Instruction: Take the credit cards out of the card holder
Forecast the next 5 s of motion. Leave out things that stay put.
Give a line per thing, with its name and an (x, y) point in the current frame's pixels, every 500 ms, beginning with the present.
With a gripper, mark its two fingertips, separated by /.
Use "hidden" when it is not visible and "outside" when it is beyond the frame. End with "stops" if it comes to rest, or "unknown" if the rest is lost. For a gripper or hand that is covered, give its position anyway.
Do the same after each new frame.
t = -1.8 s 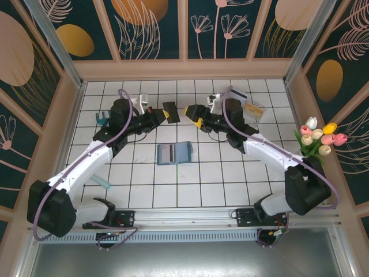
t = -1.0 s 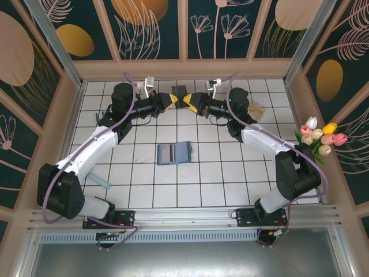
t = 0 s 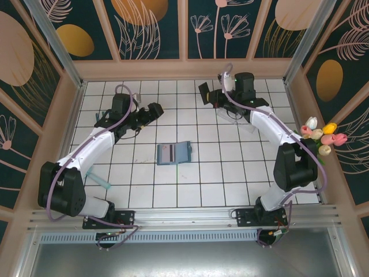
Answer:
black credit card: (205, 93) (219, 100) (230, 106) (231, 105) (231, 105) (231, 106) hidden hidden (232, 106) stops
robot's left gripper: (150, 120)/(163, 110) (139, 121)/(155, 114) (138, 124)/(154, 117) (139, 125)/(155, 118) (140, 127)/(157, 119) (142, 127)/(158, 120) (143, 128)/(158, 120) (141, 141)/(156, 133) (144, 144)/(158, 136) (158, 152)/(164, 148) (162, 154)/(164, 152)
robot's right gripper: (207, 94)/(207, 94) (225, 102)/(225, 102) (231, 105)/(231, 104) (233, 104)/(233, 103) (234, 103)/(235, 103) (233, 104)/(235, 101) (233, 100)/(236, 98) (205, 96)/(213, 93) (173, 129)/(182, 131) (168, 147)/(173, 149) (171, 154)/(174, 155)

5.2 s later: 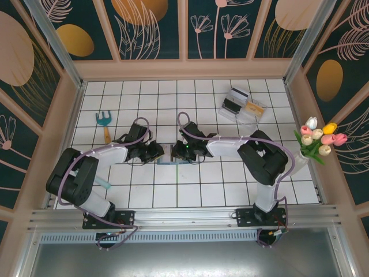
pale pink card with black stripe: (168, 154) (168, 154) (168, 154) (170, 154) (173, 154) (174, 154) (174, 154) (174, 154) (179, 151) (181, 133) (183, 114)
robot's left gripper: (162, 154)/(164, 153) (162, 155)/(164, 155) (162, 156)/(163, 155) (161, 156)/(164, 154) (161, 155)/(164, 153) (169, 150)/(170, 149) (169, 155)/(169, 155) (168, 155)/(169, 155) (168, 155)/(171, 154) (165, 143)/(171, 139) (167, 120)/(172, 115)
robot's right gripper: (171, 155)/(174, 155) (171, 155)/(174, 155) (171, 156)/(173, 156) (173, 156)/(173, 156) (177, 155)/(179, 156) (177, 156)/(180, 157) (176, 156)/(180, 156) (176, 156)/(177, 156) (181, 153)/(181, 153) (184, 143)/(184, 143) (187, 117)/(187, 117)

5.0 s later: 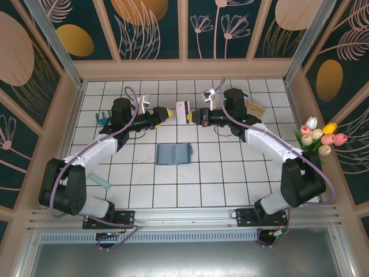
pale pink card with black stripe: (183, 113) (180, 110) (179, 109) (177, 103) (176, 103) (195, 96) (214, 90) (232, 85) (241, 87) (240, 91) (240, 92)
robot's left gripper: (167, 119)/(172, 114) (171, 107)/(173, 104) (178, 103)/(178, 103) (176, 98)/(176, 98) (175, 98)/(175, 97) (166, 108)/(172, 100) (156, 121)/(167, 112) (154, 124)/(167, 116) (154, 127)/(167, 119) (155, 129)/(168, 121) (156, 130)/(168, 121)
robot's right gripper: (187, 116)/(188, 116) (186, 114)/(186, 114) (184, 114)/(184, 114) (182, 110)/(182, 111) (183, 108)/(183, 108) (198, 103)/(198, 103) (232, 87)/(233, 87) (246, 88)/(247, 87) (246, 89)/(246, 89) stops

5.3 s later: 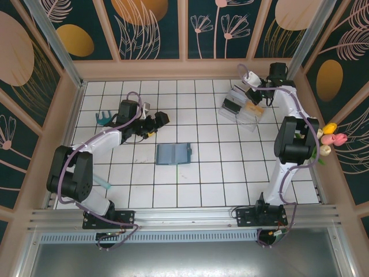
robot's left gripper: (158, 129)/(170, 120) (158, 129)/(170, 120) (158, 129)/(170, 120) (153, 130)/(166, 121) (146, 141)/(160, 134) (148, 150)/(157, 145) (159, 155)/(162, 153) (160, 155)/(165, 153) (162, 156)/(166, 153) (168, 152)/(171, 150) (178, 153)/(182, 150)
robot's right gripper: (246, 92)/(246, 91) (244, 93)/(245, 92) (245, 92)/(247, 89) (241, 83)/(245, 79) (195, 109)/(200, 108) (170, 143)/(175, 144) (171, 150)/(176, 151) (172, 151)/(177, 152) (172, 151)/(177, 153) (176, 148)/(181, 150) (180, 135)/(184, 137)

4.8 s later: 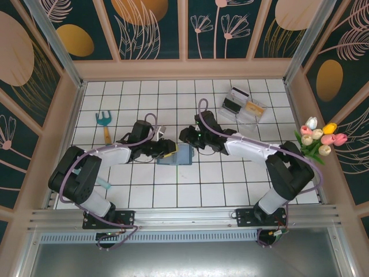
robot's left gripper: (175, 152)/(178, 149) (178, 156)/(183, 153) (177, 155)/(178, 154) (161, 151)/(170, 148) (163, 153)/(170, 151) (165, 155)/(173, 152) (173, 155)/(178, 152) (180, 152)/(184, 149) (181, 151)/(186, 148) (173, 151)/(184, 145) (163, 153)/(177, 147)
robot's right gripper: (179, 136)/(183, 138) (181, 136)/(185, 138) (183, 146)/(184, 147) (182, 151)/(184, 151) (182, 151)/(184, 151) (181, 151)/(183, 151) (181, 151)/(183, 151) (186, 140)/(188, 141) (189, 139)/(190, 139) (187, 140)/(189, 140) (186, 142)/(188, 142)

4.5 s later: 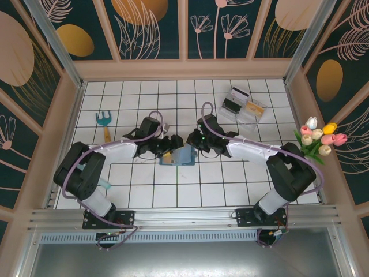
robot's left gripper: (174, 151)/(184, 146) (163, 153)/(177, 147) (164, 155)/(178, 150) (167, 156)/(180, 150) (171, 155)/(183, 149) (178, 152)/(188, 146) (186, 155)/(195, 147) (184, 155)/(189, 152) (180, 153)/(185, 150) (166, 152)/(174, 149) (166, 154)/(175, 151)
robot's right gripper: (187, 140)/(189, 140) (186, 142)/(188, 142) (184, 145)/(186, 145) (185, 152)/(187, 152) (184, 152)/(186, 152) (186, 148)/(188, 149) (196, 143)/(197, 143) (191, 147)/(192, 147) (188, 150)/(188, 150) stops

